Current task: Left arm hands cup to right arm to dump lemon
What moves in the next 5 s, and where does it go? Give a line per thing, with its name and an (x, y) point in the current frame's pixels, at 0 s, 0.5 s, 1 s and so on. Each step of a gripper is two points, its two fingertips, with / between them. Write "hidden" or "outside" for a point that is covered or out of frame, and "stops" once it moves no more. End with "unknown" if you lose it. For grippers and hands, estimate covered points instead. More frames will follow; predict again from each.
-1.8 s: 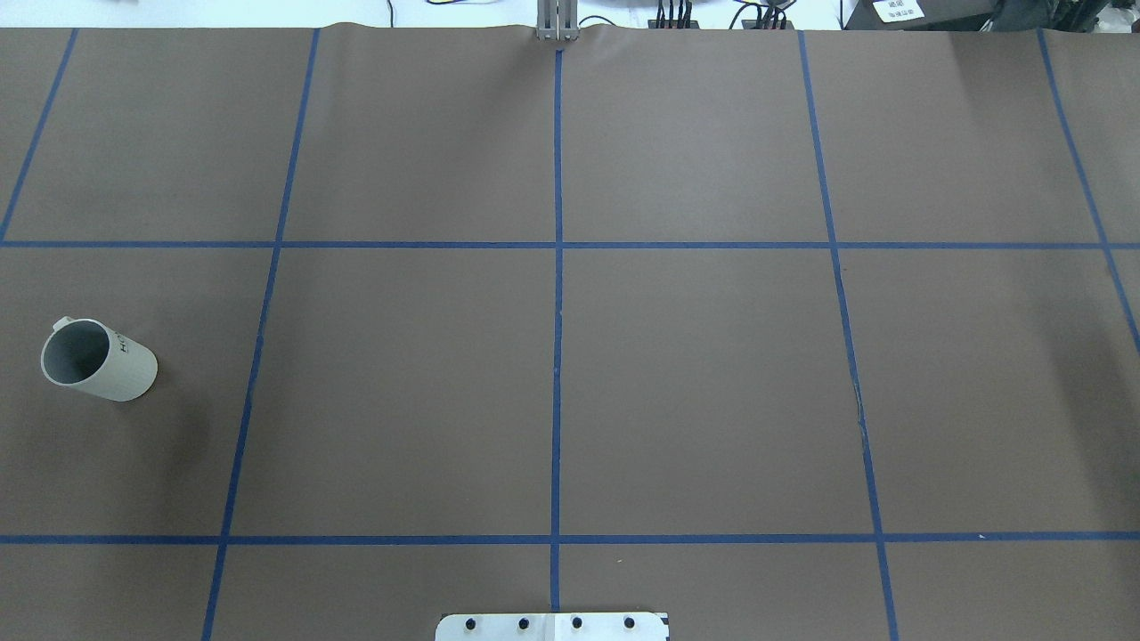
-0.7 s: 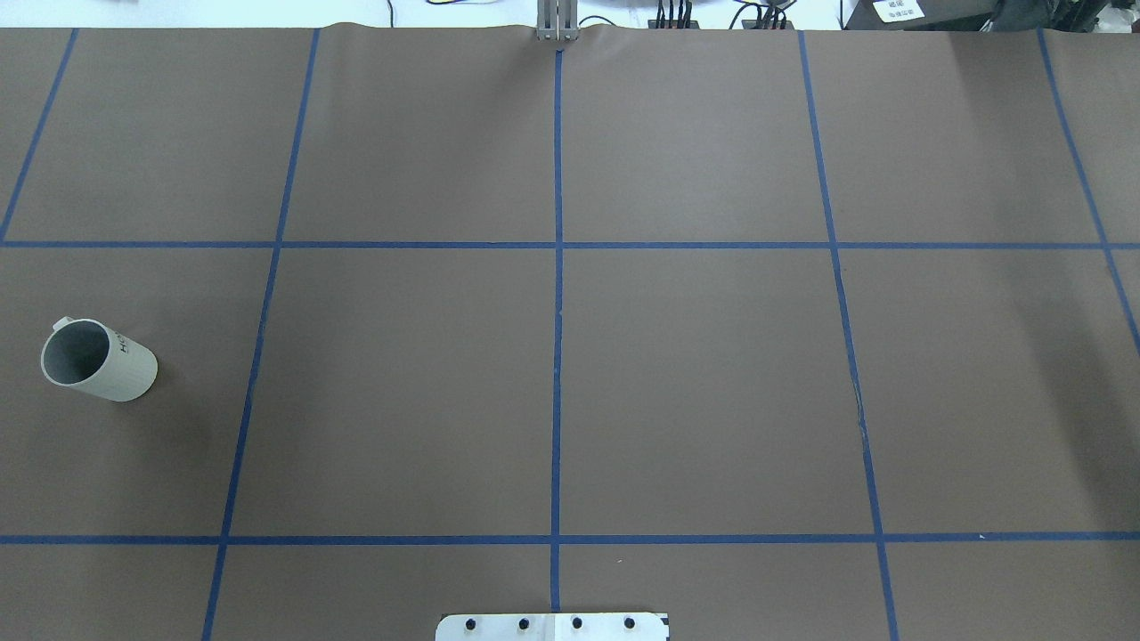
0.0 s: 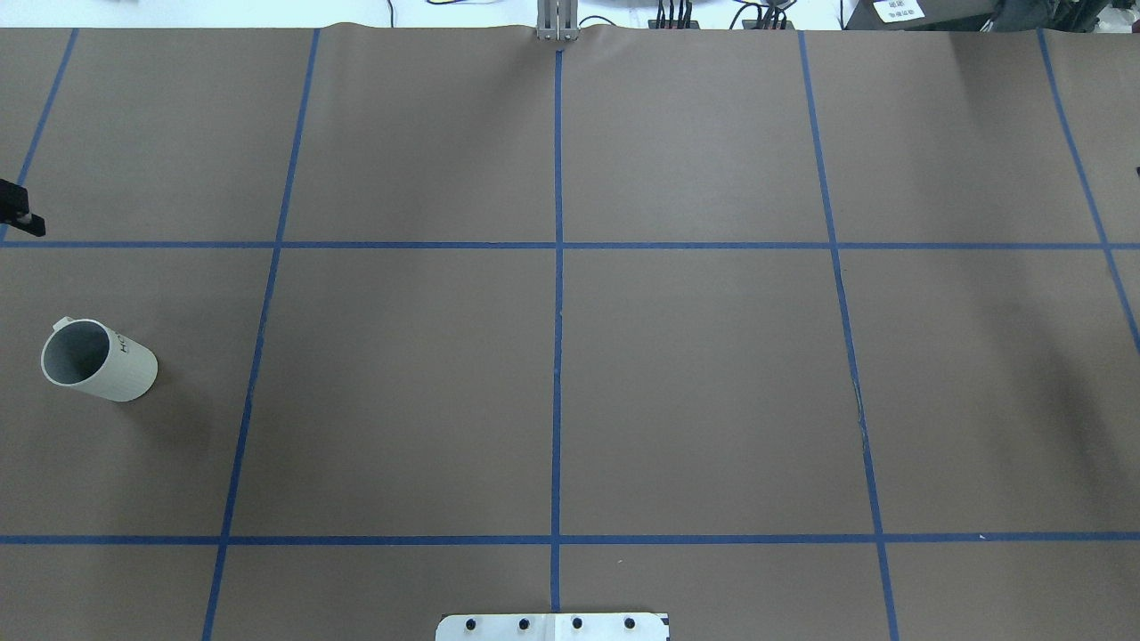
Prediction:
white mug: (100, 360) (100, 360) (100, 360) (100, 360) (104, 358) (111, 348) (131, 262) (212, 173) (310, 152) (404, 151) (458, 172)
robot's left gripper: outside/(40, 228) outside/(45, 305) outside/(64, 344) (19, 375)/(75, 356) (45, 365)/(77, 355) (72, 356)/(75, 354) (84, 274)/(87, 273) (167, 180)/(170, 179) (279, 144)/(282, 143) (370, 168)/(372, 166) (451, 216)/(453, 214)
robot's right gripper: outside (1050, 157)/(1107, 142) (1040, 158)/(1097, 143) (1038, 159)/(1095, 144) (1038, 159)/(1094, 144) (1027, 161)/(1083, 145) (956, 132)/(1015, 106) (795, 147)/(857, 111) (632, 193)/(697, 156) (558, 228)/(623, 186) (533, 252)/(598, 206)

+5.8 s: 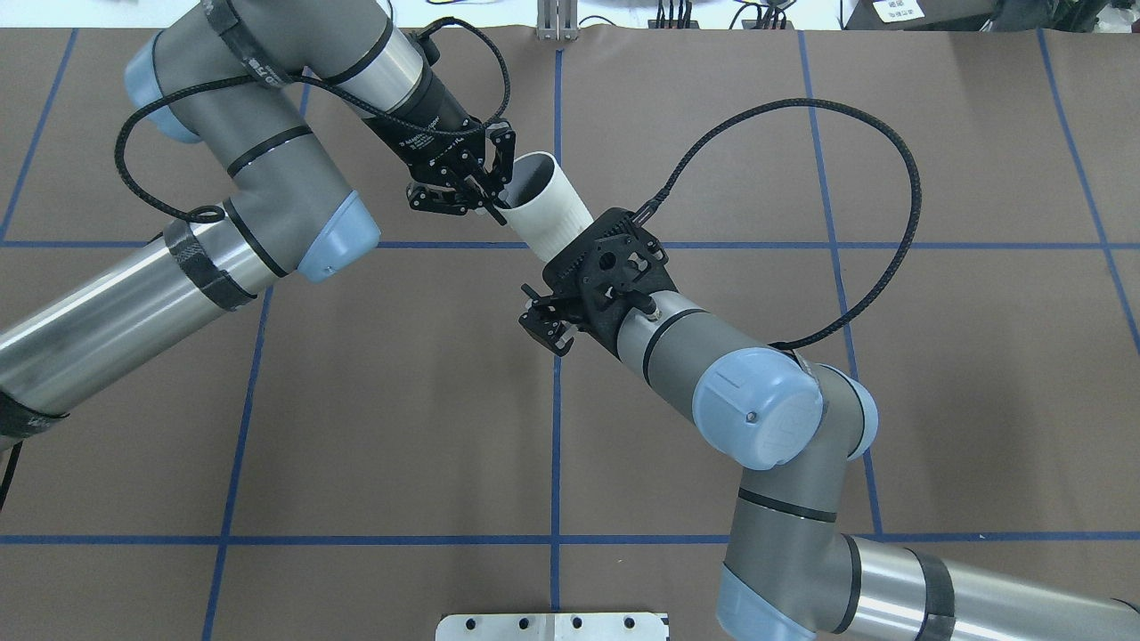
white mug: (547, 207) (547, 211) (547, 216) (544, 221) (543, 228) (552, 240) (555, 245) (554, 247) (562, 238) (615, 199) (768, 184)
lemon: hidden hidden hidden hidden hidden hidden hidden (550, 258) (559, 248) (593, 215) hidden
robot's left gripper: (505, 217)/(507, 216) (505, 225)/(507, 224) (507, 228)/(509, 227) (506, 233)/(508, 231) (505, 241)/(508, 239) (517, 257)/(520, 255) (521, 263)/(526, 259) (499, 275)/(541, 247) (469, 264)/(536, 218) (414, 209)/(477, 161) (396, 201)/(458, 155)
robot's right gripper: (525, 286)/(585, 233) (529, 283)/(589, 231) (532, 282)/(591, 230) (532, 281)/(591, 230) (532, 281)/(592, 229) (532, 281)/(592, 229) (532, 281)/(592, 230) (533, 276)/(587, 233) (535, 270)/(589, 227) (589, 224)/(651, 196) (731, 182)/(795, 168)

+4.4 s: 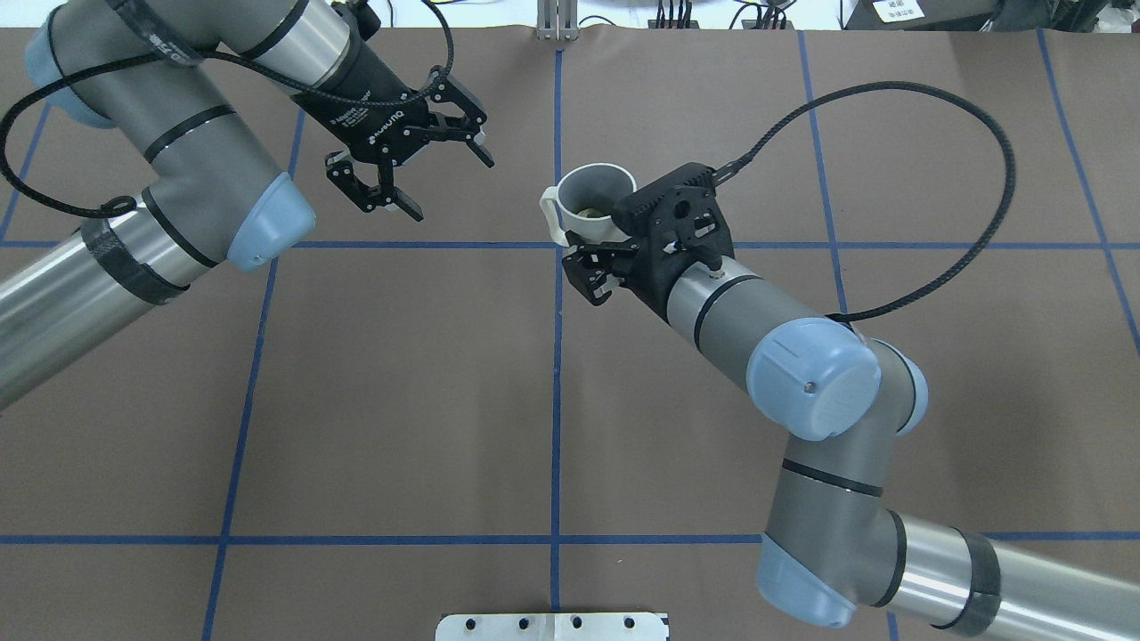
white mug: (593, 205) (745, 178) (901, 219) (1017, 251) hidden hidden hidden hidden hidden hidden hidden
robot's left gripper: (423, 213)/(486, 165) (397, 203)/(459, 157) (391, 196)/(451, 151) (392, 199)/(452, 155) (402, 204)/(463, 160) (408, 202)/(469, 158) (411, 198)/(472, 155) (411, 196)/(472, 153) (411, 192)/(473, 150) (416, 187)/(478, 145) (426, 177)/(489, 136)
robot's right gripper: (573, 231)/(634, 199) (709, 180)/(773, 165) (882, 220)/(938, 211) (1040, 259)/(1079, 259) outside outside outside outside outside outside outside

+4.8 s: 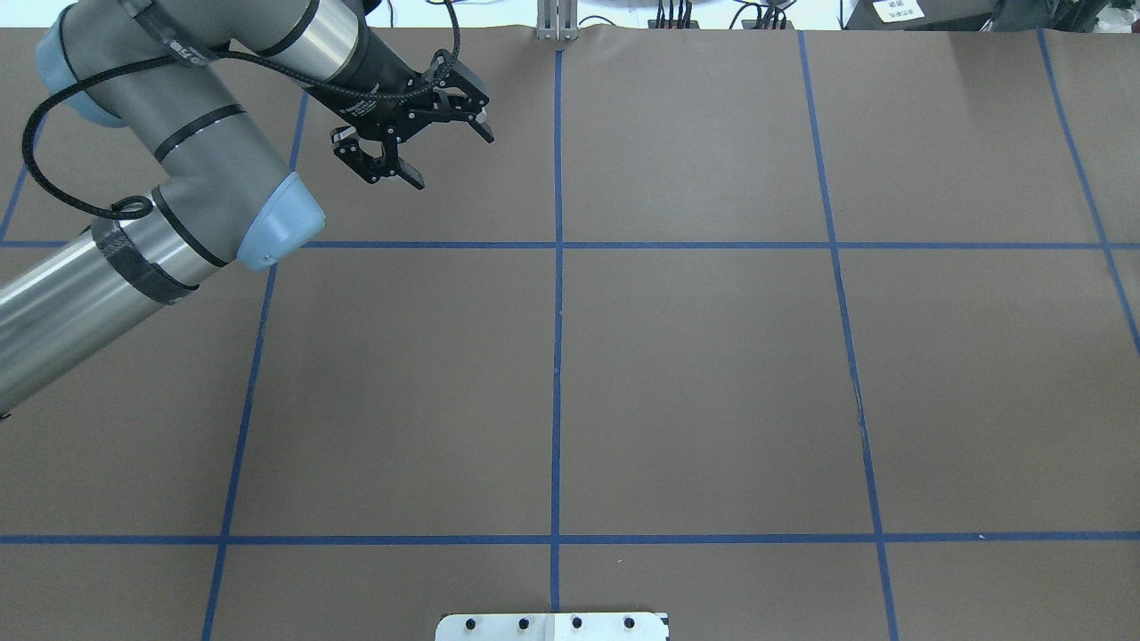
white mug: hidden hidden hidden hidden hidden hidden hidden hidden hidden (1091, 115) (983, 99)
robot's left gripper: (424, 180)/(486, 139) (428, 173)/(491, 133) (433, 168)/(497, 128) (433, 167)/(497, 127) (433, 167)/(496, 127) (434, 165)/(497, 125) (433, 165)/(496, 125) (430, 165)/(493, 125) (422, 155)/(485, 114) (413, 146)/(474, 105) (408, 145)/(469, 104)
robot's right gripper: outside outside outside outside outside outside outside outside outside (1111, 100)/outside (942, 92)/(1004, 77)

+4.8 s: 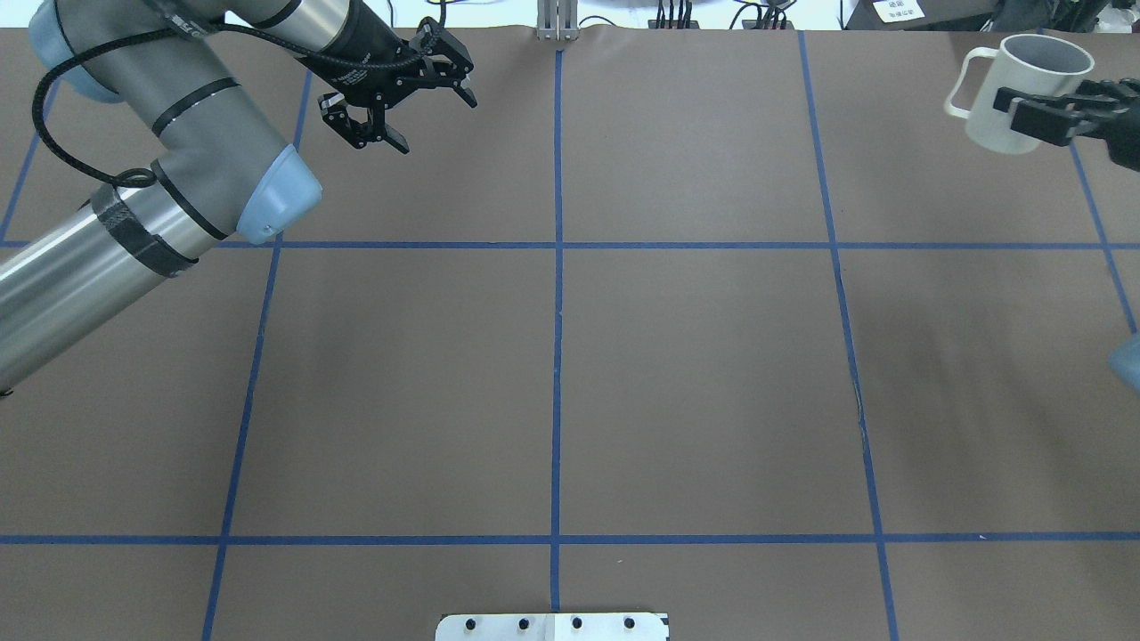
white mug: (1022, 94) (898, 110) (773, 126) (648, 142) (621, 153) (615, 158) (611, 166) (605, 175) stops
robot's left gripper: (408, 144)/(470, 104) (411, 146)/(472, 105) (426, 144)/(489, 103) (443, 143)/(507, 102) (483, 151)/(550, 110) (524, 175)/(590, 138) (536, 178)/(593, 148) (552, 171)/(598, 146) (556, 168)/(593, 148) (557, 172)/(590, 154) (559, 174)/(586, 160)
robot's right gripper: (1002, 91)/(1058, 79) (807, 111)/(874, 88) (668, 149)/(736, 121) (615, 165)/(682, 133) (592, 178)/(657, 146) (591, 182)/(655, 149) (586, 192)/(649, 159) (579, 202)/(642, 169) stops

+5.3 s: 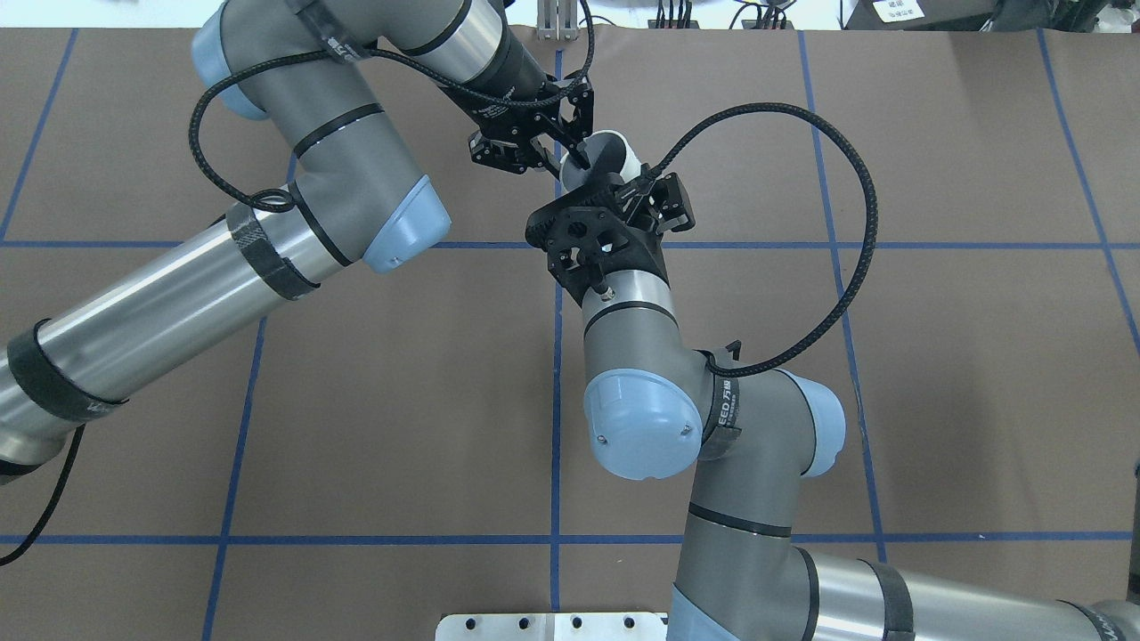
white mug: (606, 174) (606, 174) (607, 174) (607, 174) (607, 174) (607, 172) (593, 144) (578, 116) (530, 45) (424, 46) (296, 101)
robot's left gripper: (560, 174)/(583, 162) (559, 176)/(576, 167) (558, 177)/(579, 166) (562, 179)/(582, 168) (566, 183)/(580, 176) (565, 185)/(569, 182) (561, 180)/(564, 178) (533, 127)/(536, 125) (481, 52)/(484, 49) (378, 43)/(381, 42) (265, 71)/(268, 70)
robot's right gripper: (579, 201)/(642, 168) (580, 201)/(643, 168) (581, 201)/(644, 168) (581, 201)/(644, 168) (581, 200)/(644, 168) (578, 202)/(645, 168) (579, 206)/(652, 169) (580, 208)/(652, 171) (570, 207)/(645, 170) (567, 193)/(646, 160) (658, 173)/(730, 153)

